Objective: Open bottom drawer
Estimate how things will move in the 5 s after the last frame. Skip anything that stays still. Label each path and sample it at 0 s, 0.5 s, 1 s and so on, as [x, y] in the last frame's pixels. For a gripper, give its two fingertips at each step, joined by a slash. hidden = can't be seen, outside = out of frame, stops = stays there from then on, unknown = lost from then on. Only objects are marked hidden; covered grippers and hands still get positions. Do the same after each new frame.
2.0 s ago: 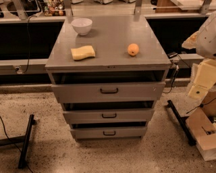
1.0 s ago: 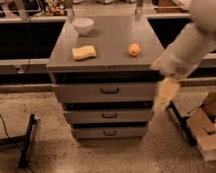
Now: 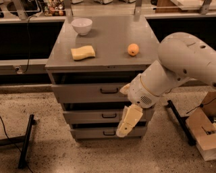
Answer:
robot gripper: [120, 91]/[120, 135] [124, 98]/[123, 142] [134, 108]/[133, 159] [133, 111]/[131, 160] [135, 112]/[130, 160] [139, 115]/[133, 161] [140, 113]/[133, 159] [145, 115]/[140, 160] [142, 113]/[138, 157] [134, 113]/[130, 153] [130, 115]/[125, 153]

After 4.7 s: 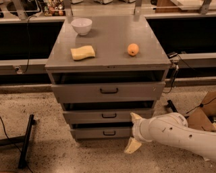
robot gripper: [131, 113]/[127, 152] [129, 116]/[125, 154] [128, 118]/[124, 154] [127, 121]/[124, 154] [126, 124]/[122, 154] [125, 125]/[122, 154] [124, 126]/[123, 154] [124, 126]/[124, 153] [127, 127]/[125, 153] [127, 124]/[125, 150] [127, 122]/[124, 147]

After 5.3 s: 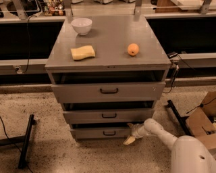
grey drawer with black handle: [109, 131] [109, 131] [109, 132] [109, 134] [109, 137] [109, 137] [109, 137] [109, 137] [109, 140] [110, 141] [110, 141]
robot gripper: [127, 124]/[125, 144] [128, 125]/[125, 143] [129, 127]/[127, 144] [129, 131]/[128, 145] [129, 137]/[128, 150] [129, 133]/[128, 152] [130, 129]/[129, 155] [128, 136]/[128, 155] [128, 142]/[129, 152] [128, 142]/[130, 156] [129, 137]/[133, 162]

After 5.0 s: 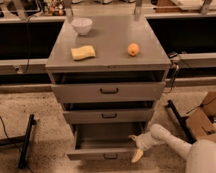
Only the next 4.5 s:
grey drawer with black handle: [110, 141] [110, 141] [110, 141] [110, 141] [110, 141] [110, 141] [110, 141] [110, 142] [110, 144] [110, 146]
robot gripper: [129, 137]/[133, 162] [129, 135]/[133, 161] [129, 133]/[133, 155] [129, 134]/[131, 148] [129, 135]/[130, 142] [128, 138]/[129, 139] [128, 142]/[129, 143] [129, 146]/[129, 147] [130, 149]/[131, 151] [132, 153]/[133, 155]

